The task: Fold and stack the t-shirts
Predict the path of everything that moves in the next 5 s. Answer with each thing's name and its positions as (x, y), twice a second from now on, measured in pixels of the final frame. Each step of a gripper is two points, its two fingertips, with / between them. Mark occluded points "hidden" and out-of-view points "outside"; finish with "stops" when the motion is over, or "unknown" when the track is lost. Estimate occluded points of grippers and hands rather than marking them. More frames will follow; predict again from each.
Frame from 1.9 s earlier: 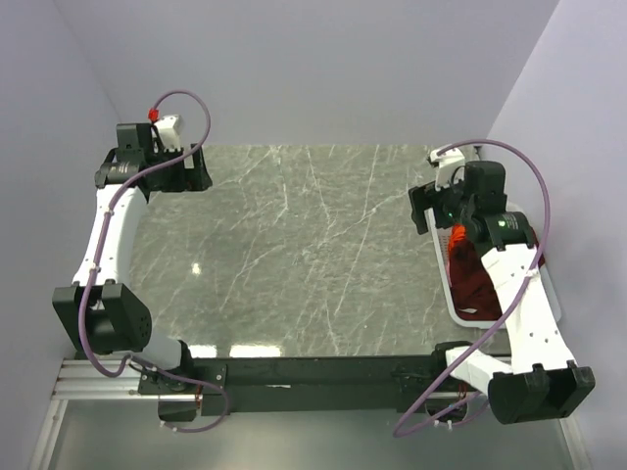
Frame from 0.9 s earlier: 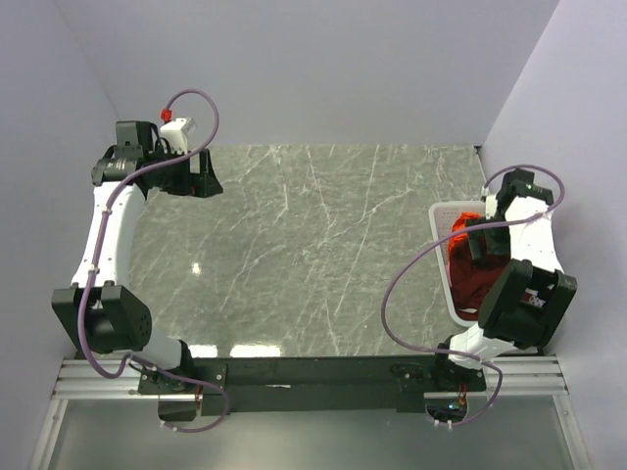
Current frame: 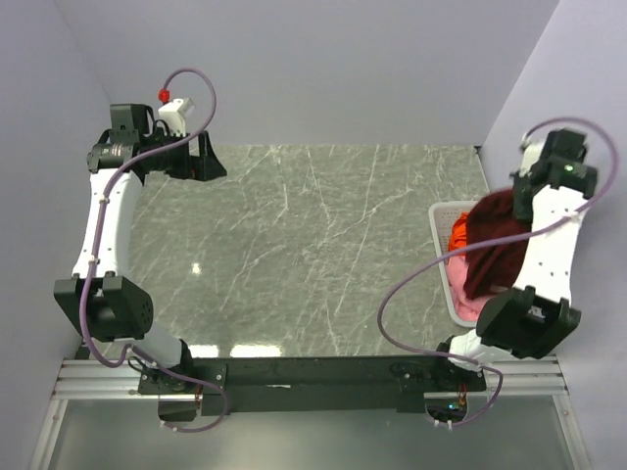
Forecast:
dark red t-shirt: (498, 240) (475, 160) (346, 204) (289, 227) (289, 227) (282, 229) (275, 231) stops
robot's left gripper: (200, 168)/(226, 172) (161, 151)/(185, 141) (150, 168)/(173, 157) (227, 236)/(246, 243) (253, 252)/(269, 258) (245, 253)/(246, 253) (215, 240)/(230, 246) (211, 264)/(224, 263) (215, 266)/(227, 263) (215, 267)/(227, 264) (215, 256)/(220, 255)
robot's right gripper: (521, 221)/(523, 221) (499, 126)/(503, 125) (336, 188)/(353, 160) (357, 215)/(375, 202) (355, 226)/(370, 219) (369, 236)/(369, 236) (360, 224)/(376, 211) (292, 269)/(296, 257) (275, 288)/(282, 271) (275, 268)/(276, 266) (299, 238)/(299, 238)

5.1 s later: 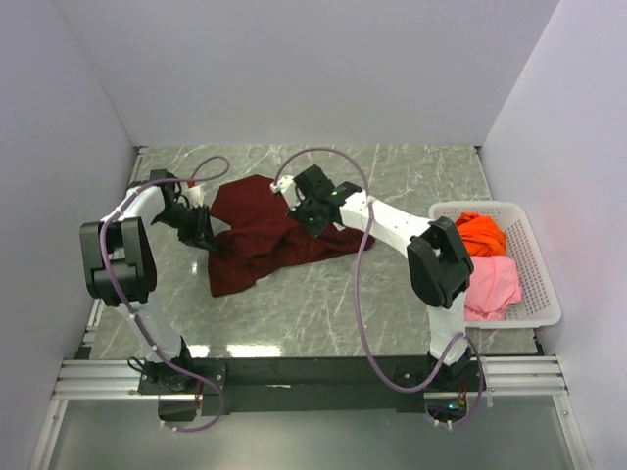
robot's left gripper: (215, 249)/(218, 248) (212, 237)/(220, 235) (213, 243)/(222, 241) (213, 243)/(222, 241) (207, 248)/(219, 248) (234, 267)/(247, 277) (240, 270)/(252, 281) (225, 275)/(228, 278) (231, 278)/(244, 289) (232, 285)/(238, 291) (227, 276)/(228, 276)
robot's right gripper: (307, 231)/(307, 231) (309, 236)/(309, 236) (301, 241)/(304, 234) (305, 237)/(305, 237) (310, 224)/(310, 224) (326, 211)/(326, 211) (331, 215)/(331, 215) (335, 215)/(335, 215) (336, 215)/(336, 215) stops

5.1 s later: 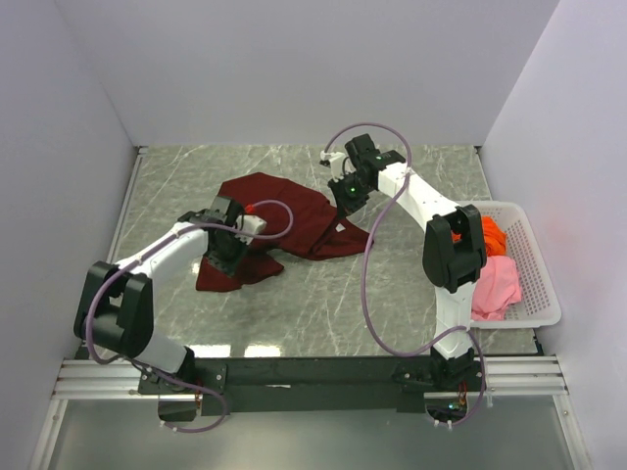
robot's left gripper: (229, 273)/(233, 276) (232, 282)/(242, 289) (229, 283)/(229, 283) (200, 235)/(200, 235) (190, 240)/(190, 240) (183, 251)/(195, 257) (206, 254)/(219, 262) (220, 246)/(234, 256) (211, 248)/(223, 258) (201, 241)/(212, 250) (197, 263)/(204, 269)
robot's right gripper: (340, 217)/(340, 217) (341, 220)/(341, 220) (343, 220)/(343, 220) (355, 204)/(355, 204) (375, 180)/(375, 180) (380, 189)/(380, 189) (388, 187)/(388, 187) (387, 187)/(387, 187) (389, 186)/(389, 186) stops

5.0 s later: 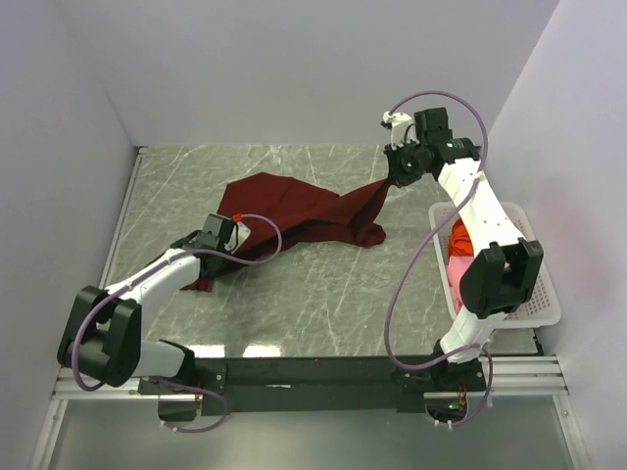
dark red t-shirt: (281, 221) (278, 224) (268, 218) (259, 181) (288, 137) (300, 174) (279, 251) (280, 243) (281, 231) (279, 231) (280, 241)
robot's left gripper: (197, 263)/(204, 269) (191, 271)/(197, 276) (187, 262)/(187, 262) (146, 137)/(146, 137) (103, 102)/(103, 102) (43, 88)/(43, 88) (168, 174)/(168, 175) (187, 174)/(199, 179) (161, 179)/(186, 184) (179, 251)/(196, 255) (178, 276)/(192, 283)
robot's right gripper: (389, 181)/(389, 181) (388, 183)/(388, 183) (388, 177)/(388, 177) (403, 95)/(403, 95) (470, 51)/(470, 51) (604, 19)/(604, 19) (392, 104)/(392, 104) (350, 124)/(360, 114) (352, 150)/(368, 132) (352, 243)/(358, 234) (367, 283)/(372, 274)

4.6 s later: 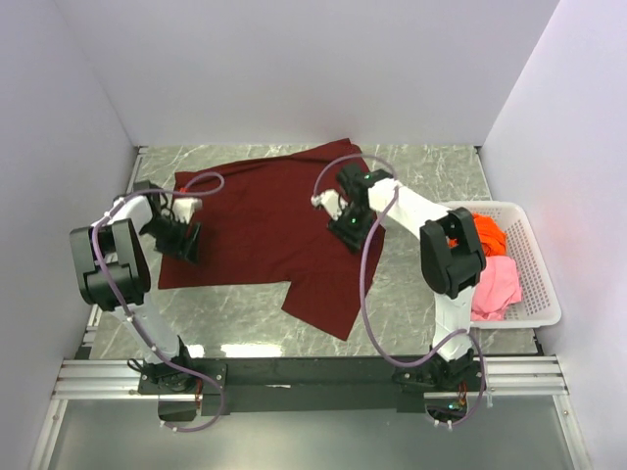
dark red t-shirt: (279, 231) (280, 243) (280, 250) stops
robot's left gripper: (180, 258)/(197, 262) (178, 281)/(192, 289) (175, 234)/(191, 242) (170, 196)/(189, 195) (166, 191)/(186, 188) (167, 194)/(186, 191) (167, 196)/(187, 192) (169, 195)/(189, 193) (173, 197)/(192, 195) (175, 198)/(195, 195) (178, 198)/(198, 196)
robot's right gripper: (353, 253)/(359, 243) (370, 289)/(374, 280) (355, 227)/(360, 219) (360, 155)/(370, 153) (350, 136)/(362, 139) (353, 147)/(364, 152) (355, 158)/(361, 164) (350, 160)/(356, 166) (348, 159)/(355, 167) (350, 161)/(354, 167) (347, 158)/(350, 162)

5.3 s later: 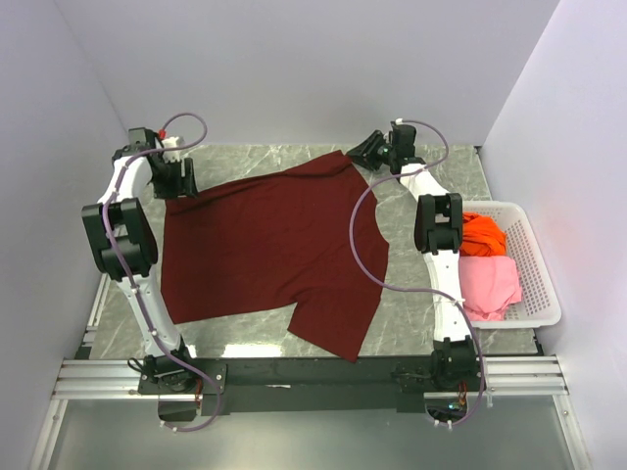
robot's left gripper: (179, 199)/(199, 197) (181, 199)/(201, 197) (154, 180)/(166, 180) (166, 206)/(183, 203) (172, 205)/(182, 203) (174, 211)/(174, 211) (165, 202)/(175, 203) (180, 199)/(189, 201) (174, 206)/(183, 208) stops
robot's right gripper: (346, 154)/(350, 159) (347, 155)/(347, 155) (347, 157)/(347, 157) (349, 149)/(349, 149) (352, 144)/(352, 144) (360, 160)/(360, 160) (365, 179)/(365, 179) stops

